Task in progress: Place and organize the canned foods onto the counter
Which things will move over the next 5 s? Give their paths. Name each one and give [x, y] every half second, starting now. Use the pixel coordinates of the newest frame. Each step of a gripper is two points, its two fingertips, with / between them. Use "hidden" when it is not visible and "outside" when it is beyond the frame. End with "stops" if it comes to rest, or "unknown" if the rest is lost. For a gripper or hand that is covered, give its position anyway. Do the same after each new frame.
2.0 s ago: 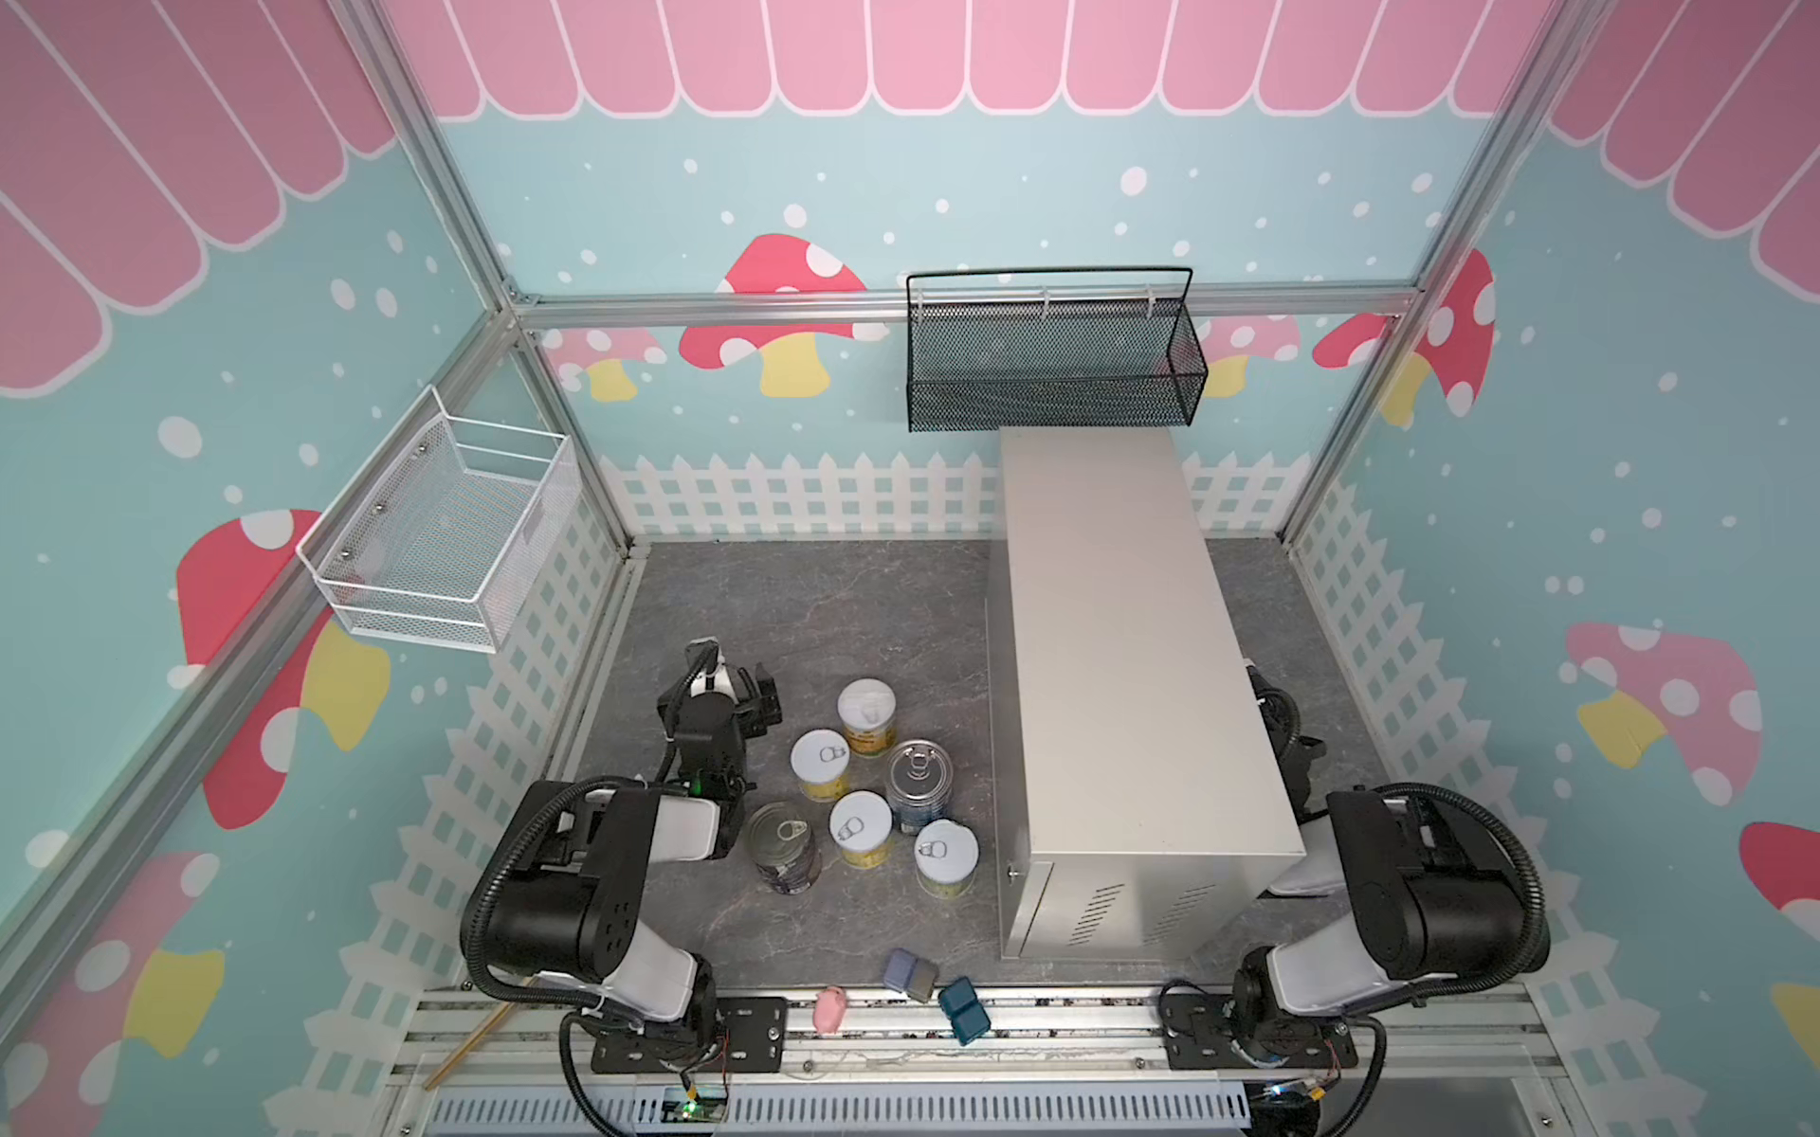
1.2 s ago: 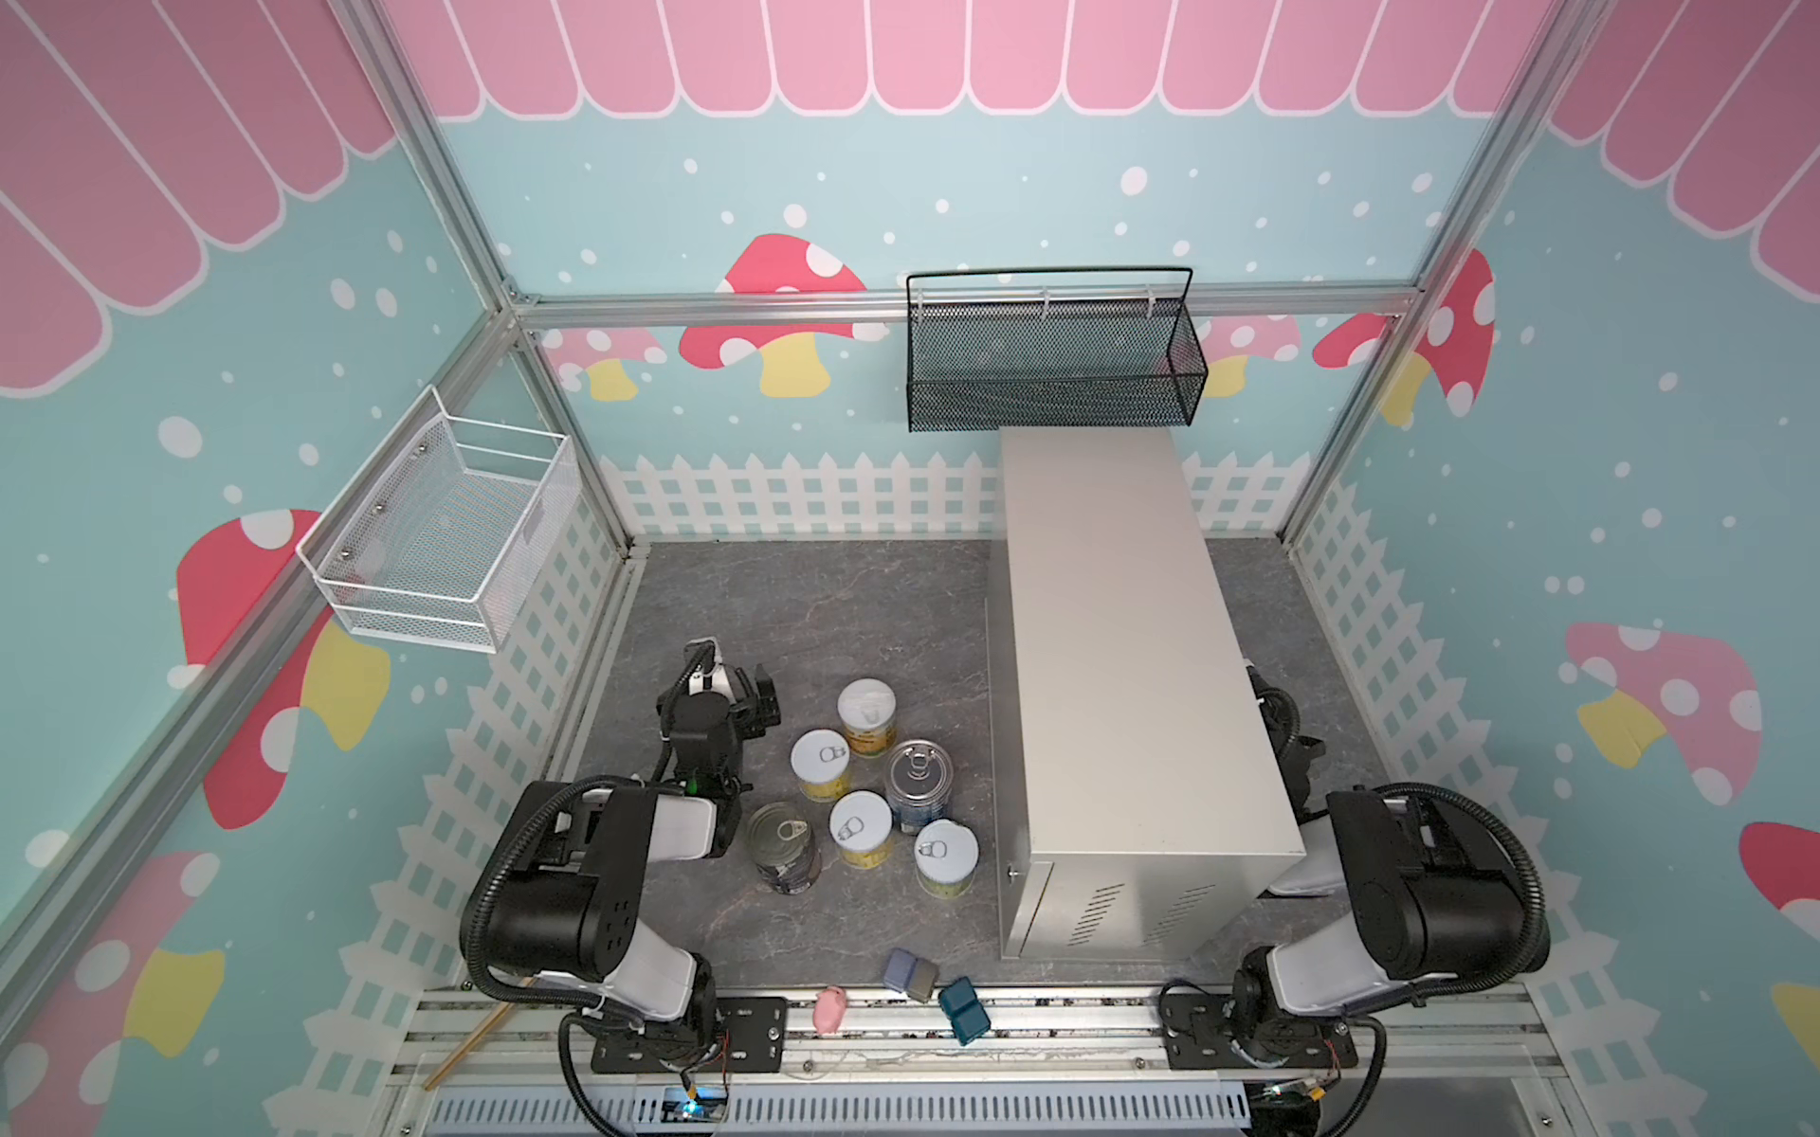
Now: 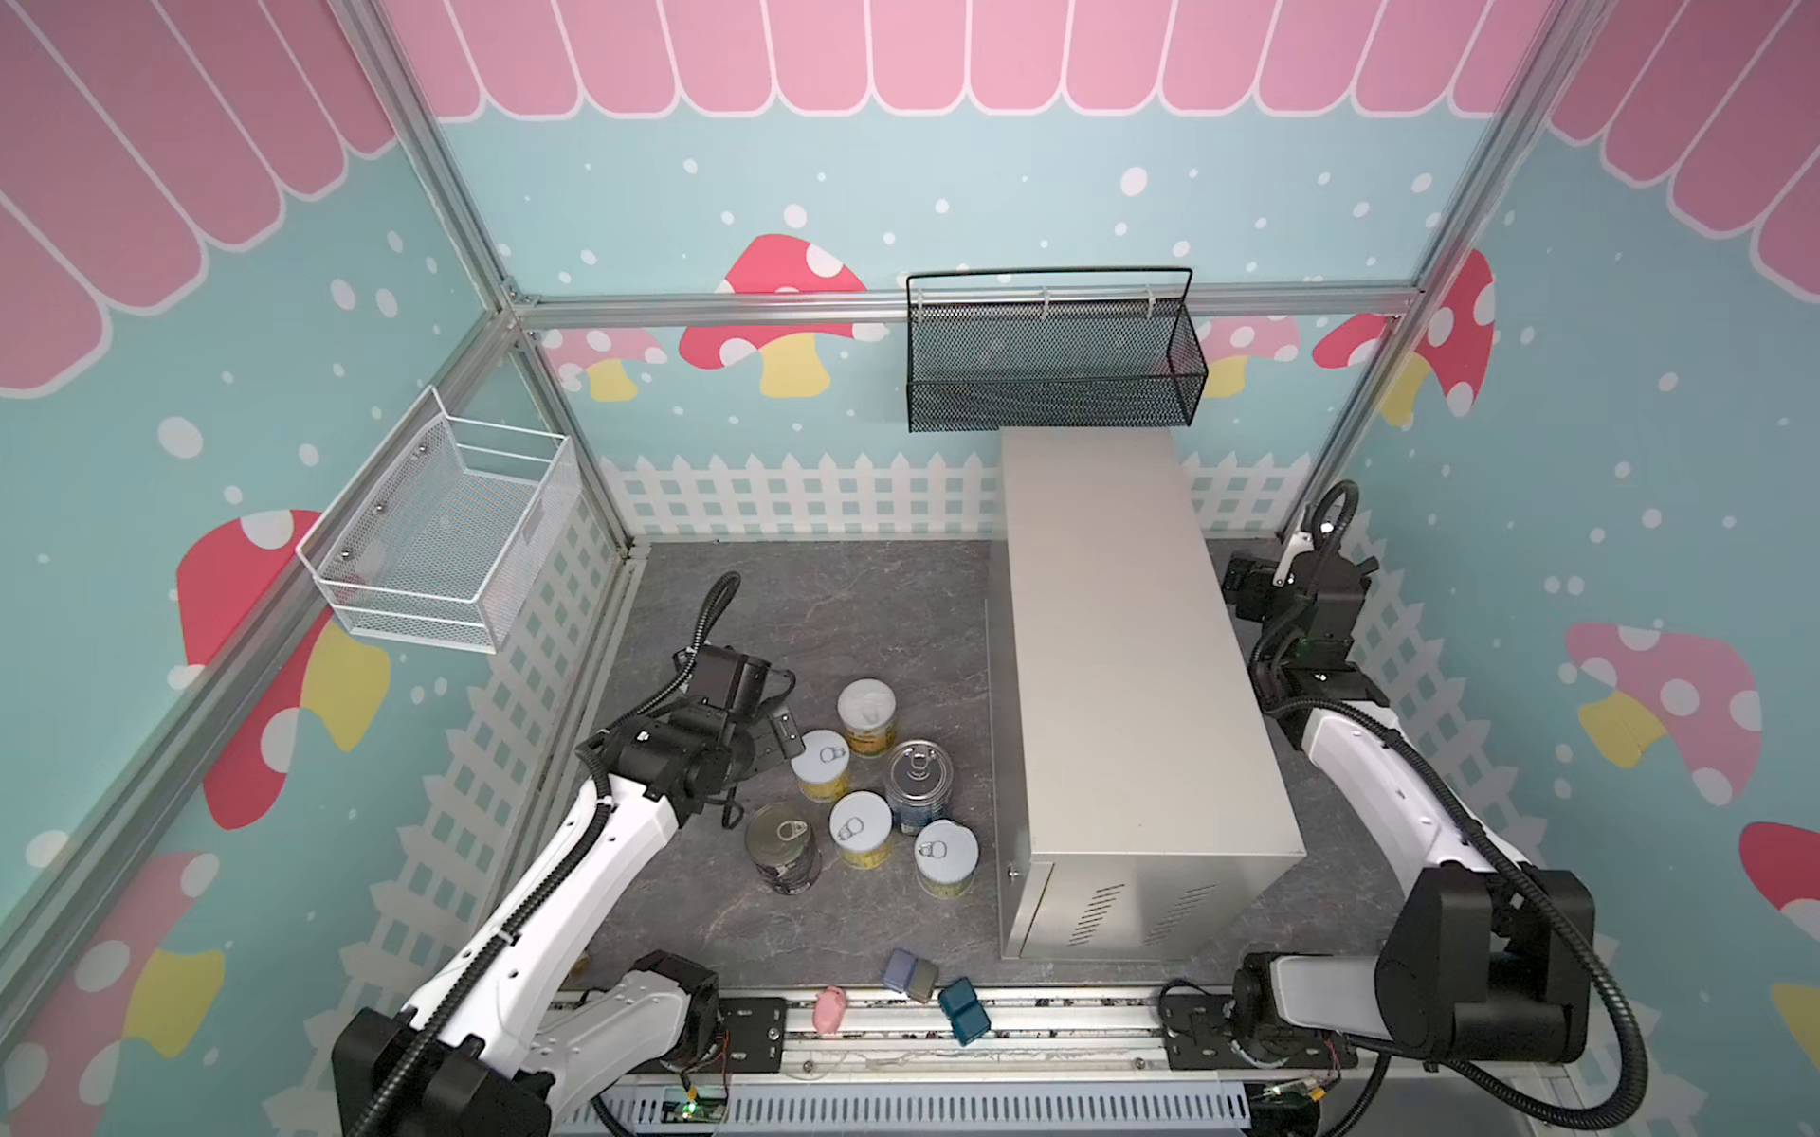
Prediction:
dark navy can: [782, 847] [782, 847] [782, 847] [782, 847] [788, 810] [797, 749] [807, 687] [797, 643] stops
robot's left gripper: [708, 760]/[783, 727] [742, 844]/[821, 816] [755, 864]/[813, 842] [750, 857]/[806, 836] [734, 823]/[793, 806] [746, 745]/[809, 739] [762, 687]/[826, 690] [749, 644]/[815, 652] [759, 645]/[823, 656] [762, 642]/[821, 655] [738, 617]/[828, 635]
robot's right gripper: [1247, 551]/[1333, 568] [1289, 480]/[1395, 490] [1214, 503]/[1307, 485] [1194, 509]/[1284, 478] [1187, 517]/[1274, 485] [1107, 563]/[1170, 495] [965, 668]/[981, 559] [851, 733]/[854, 626] [804, 709]/[819, 604] [796, 696]/[810, 615] [802, 684]/[820, 607]

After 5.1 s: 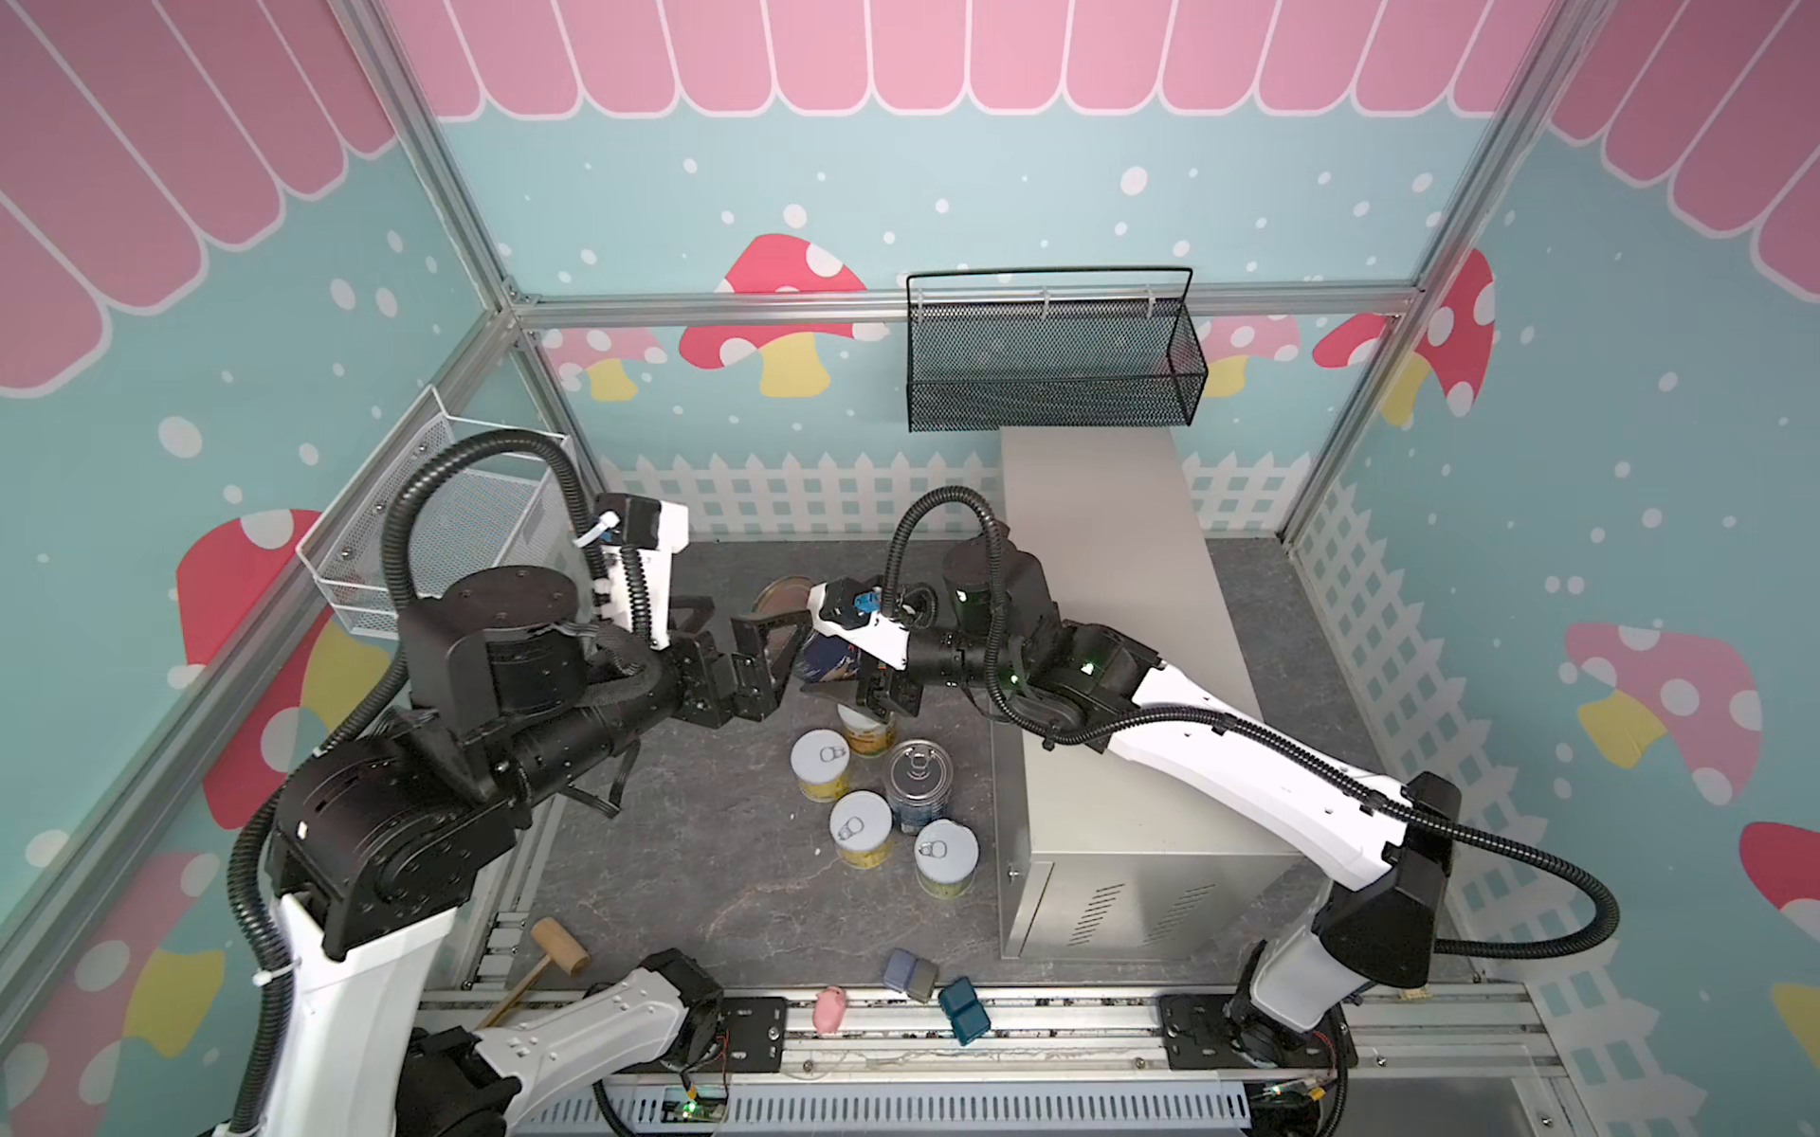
dark navy can: [808, 631] [866, 560] [1028, 455] [1149, 443] stops
robot's left gripper: [719, 603]/[811, 619] [619, 604]/[723, 608] [671, 608]/[771, 617] [712, 613]/[805, 627] [728, 607]/[819, 621] [741, 610]/[830, 621] [743, 615]/[831, 627] [747, 618]/[834, 630] [753, 637]/[841, 644] [796, 689]/[877, 696] [870, 739]/[945, 754]
robot's right gripper: [805, 685]/[824, 609] [849, 615]/[880, 551] [1015, 478]/[1069, 431] [1123, 470]/[1176, 445] [1119, 449]/[1167, 423] [1112, 429]/[1169, 392] [1121, 412]/[1169, 381] [1122, 413]/[1170, 383] [1125, 411]/[1192, 373] [1194, 429]/[1281, 402] [1168, 548]/[1243, 513]

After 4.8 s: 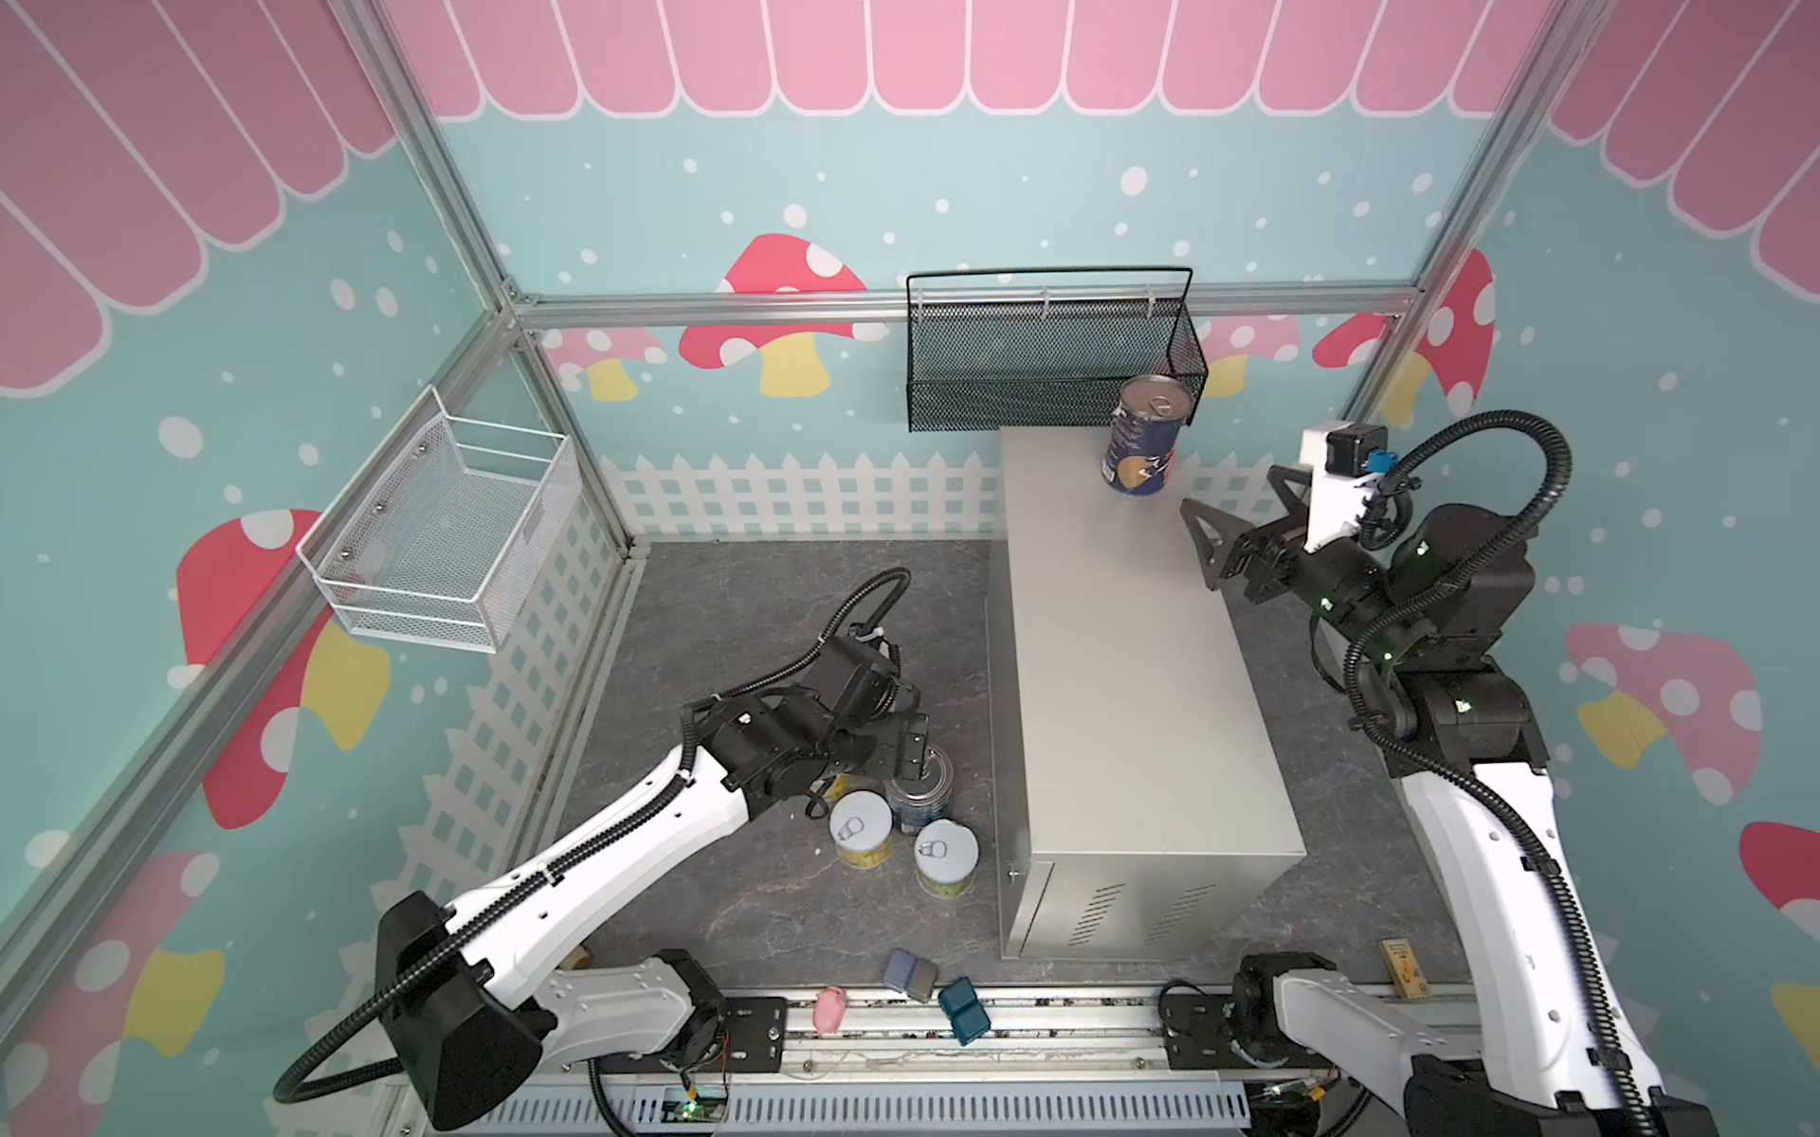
blue soup can with silver lid: [919, 785] [919, 785] [919, 785] [919, 785] [919, 785] [919, 785] [905, 779] [870, 728] [909, 601] [981, 579] [1024, 568]
robot's left gripper: [848, 726]/[925, 739] [895, 764]/[969, 783] [889, 760]/[964, 777] [880, 758]/[955, 774] [886, 762]/[951, 776] [886, 765]/[954, 777] [871, 767]/[934, 778] [829, 701]/[899, 716] [854, 572]/[930, 603] [944, 543]/[1014, 587] [980, 534]/[1048, 579]
robot's right gripper: [1186, 504]/[1269, 474] [1170, 549]/[1245, 508] [1167, 555]/[1240, 515] [1167, 553]/[1240, 512] [1166, 554]/[1239, 512] [1163, 554]/[1235, 512] [1163, 553]/[1234, 511] [1161, 555]/[1232, 512] [1168, 560]/[1242, 519] [1180, 573]/[1260, 538] [1184, 574]/[1264, 542]

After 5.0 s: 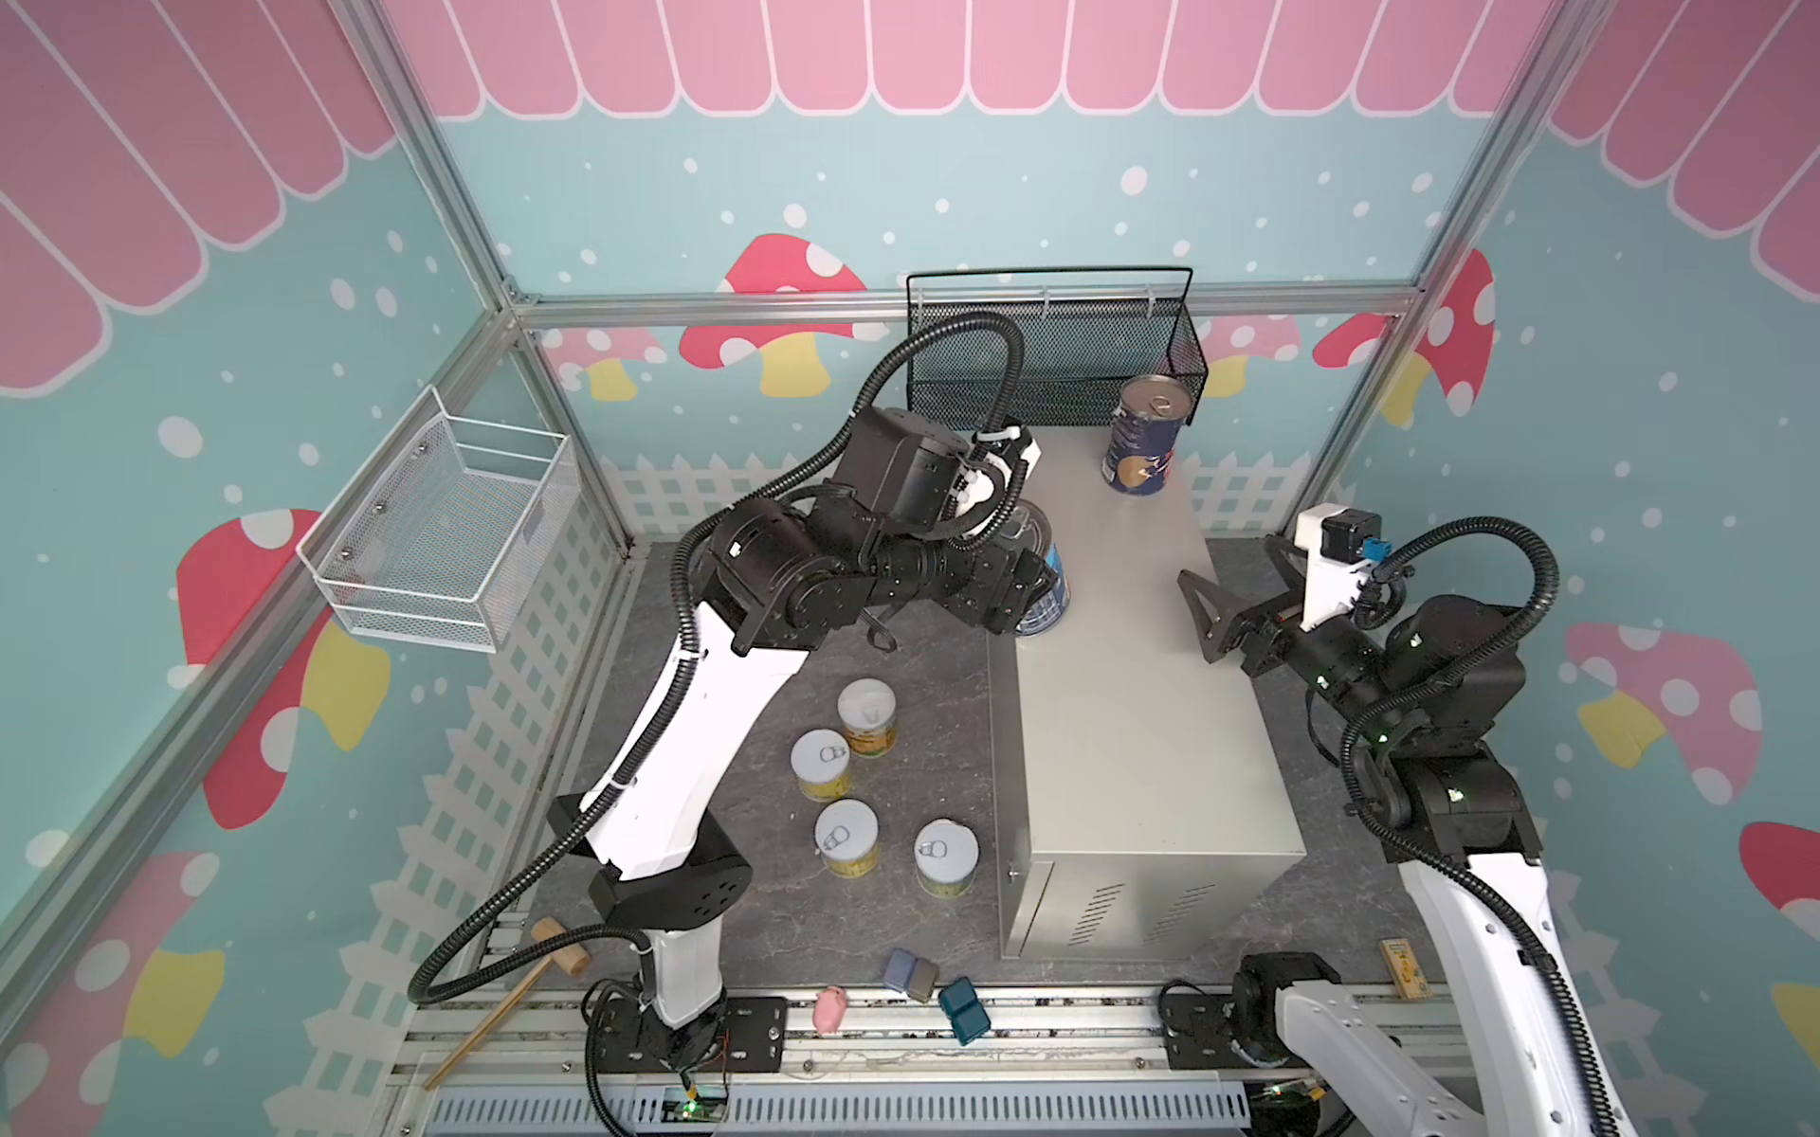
blue soup can with silver lid: [1024, 568] [1058, 554] [1075, 551] [1075, 549] [1068, 521] [1062, 476] [1061, 453] [1064, 445] [1066, 441] [1064, 435] [1064, 426]
robot's left gripper: [980, 534]/[1048, 579] [1013, 522]/[1081, 565] [1045, 492]/[1123, 540] [1050, 511]/[1120, 553] [1045, 486]/[1109, 520] [1035, 436]/[1100, 463] [1035, 417]/[1099, 442] [1037, 410]/[1106, 436] [1028, 436]/[1096, 462] [1029, 432]/[1091, 455] [1031, 422]/[1092, 443]
robot's right gripper: [1184, 574]/[1264, 542] [1181, 578]/[1260, 547] [1179, 580]/[1258, 549] [1173, 583]/[1249, 552] [1171, 580]/[1246, 548] [1194, 570]/[1276, 555] [1198, 583]/[1283, 569] stops

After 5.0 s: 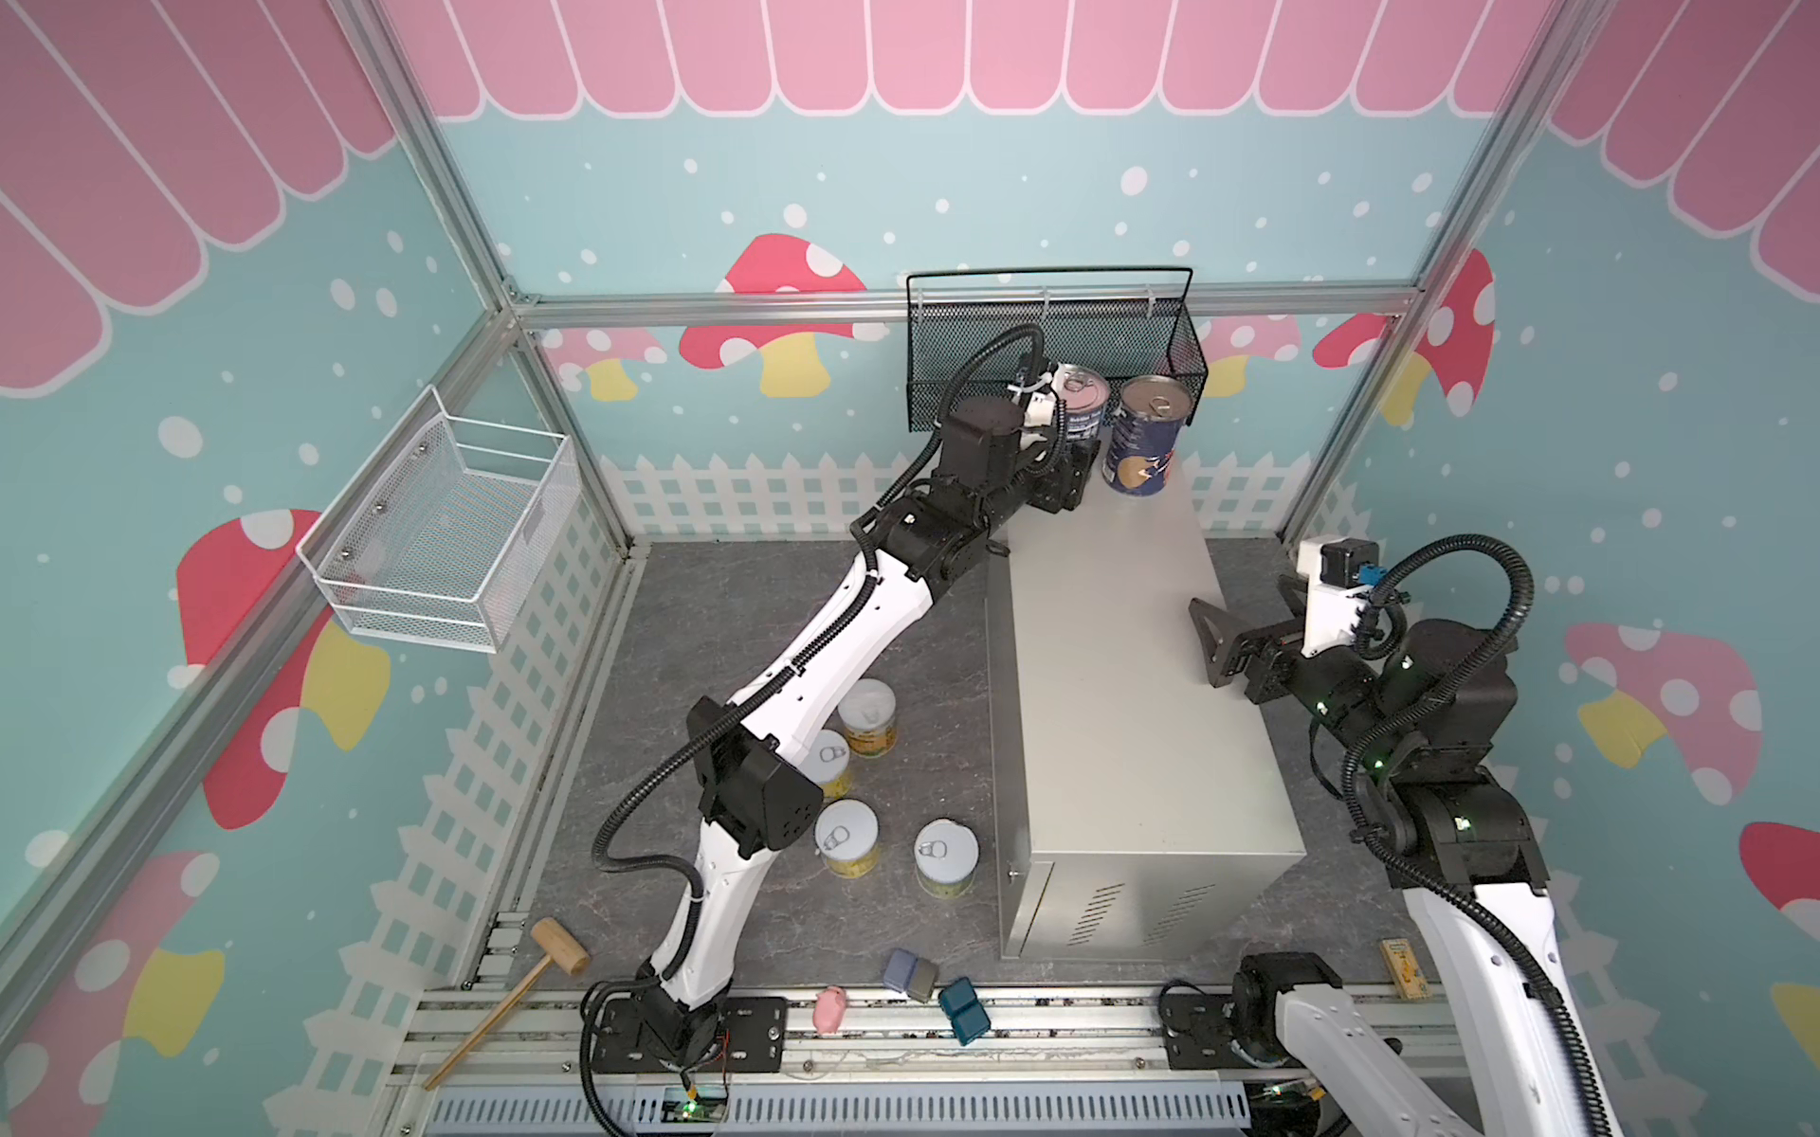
orange-yellow can with white lid: [867, 716] [867, 716] [867, 716] [867, 716] [867, 716] [867, 716] hidden [867, 716] [865, 714] [857, 690] [869, 632]
robot's left gripper: [1031, 422]/[1092, 443] [1030, 422]/[1091, 443] [1026, 420]/[1095, 444] [1001, 436]/[1078, 462] [871, 532]/[955, 552] [795, 711]/[875, 717] [833, 713]/[905, 717] [833, 704]/[898, 703] [839, 701]/[889, 699] [827, 674]/[880, 677] [827, 606]/[884, 621]
robot's right gripper: [1195, 603]/[1278, 582] [1195, 603]/[1278, 582] [1194, 605]/[1277, 583] [1190, 606]/[1272, 584] [1177, 599]/[1256, 574] [1181, 574]/[1264, 546] [1185, 571]/[1268, 538] [1185, 572]/[1268, 538] [1182, 574]/[1265, 540] [1181, 575]/[1262, 541] [1174, 582]/[1251, 547]

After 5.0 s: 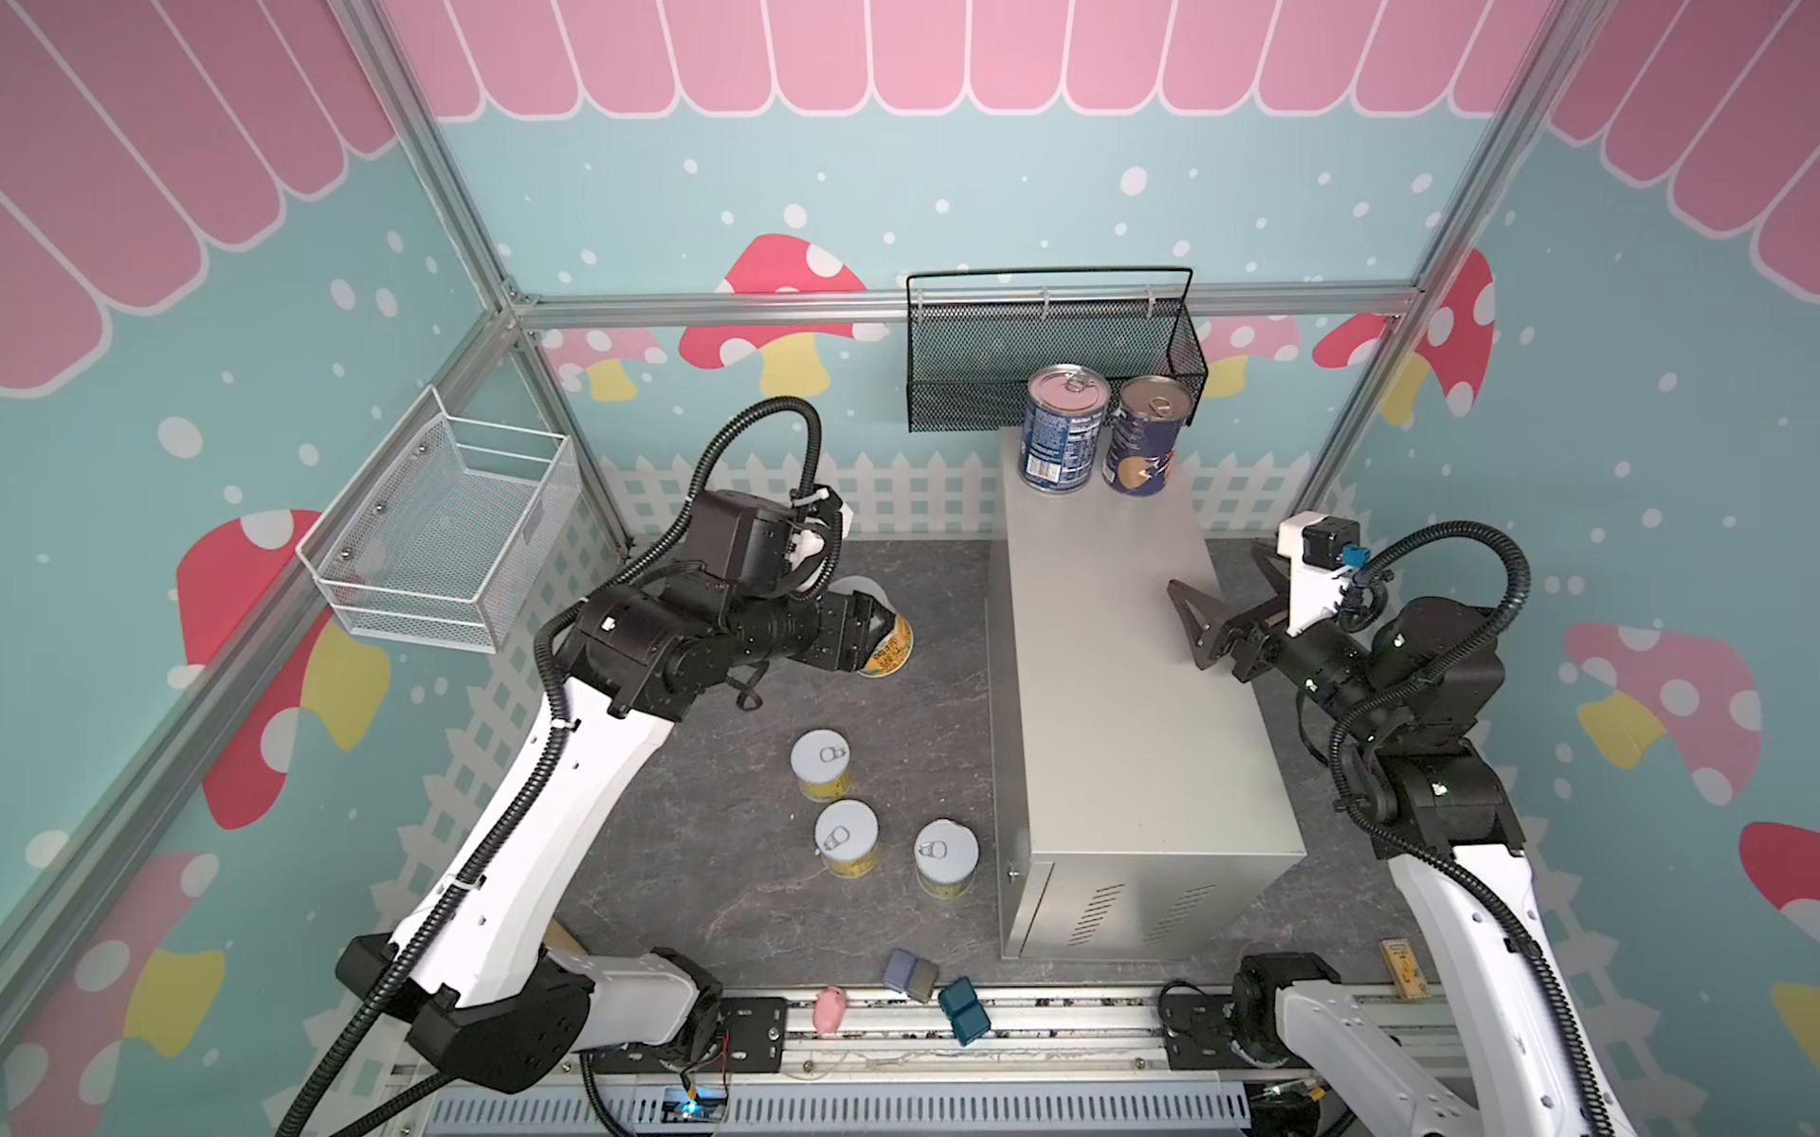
orange-yellow can with white lid: [870, 628] [976, 624] [1057, 625] [1093, 620] [1105, 615] [1045, 612] [1035, 611] [1035, 611] [1056, 616] [1080, 611] [1098, 574]
robot's left gripper: [830, 605]/[887, 621] [929, 579]/[983, 622] [1031, 581]/[1082, 635] [1075, 570]/[1126, 621] [1088, 560]/[1144, 612] [1009, 537]/[1076, 588] [990, 529]/[1059, 571] [863, 528]/[942, 540] [938, 569]/[1018, 590] [970, 573]/[1051, 598] [903, 578]/[986, 599]
robot's right gripper: [1173, 583]/[1250, 548] [1177, 594]/[1256, 557] [1178, 611]/[1256, 570] [1172, 645]/[1246, 587] [1155, 660]/[1216, 591] [1131, 646]/[1179, 574] [1112, 652]/[1157, 575] [1090, 654]/[1134, 576] [1084, 644]/[1132, 572] [1083, 627]/[1122, 568] [1086, 585]/[1129, 545]

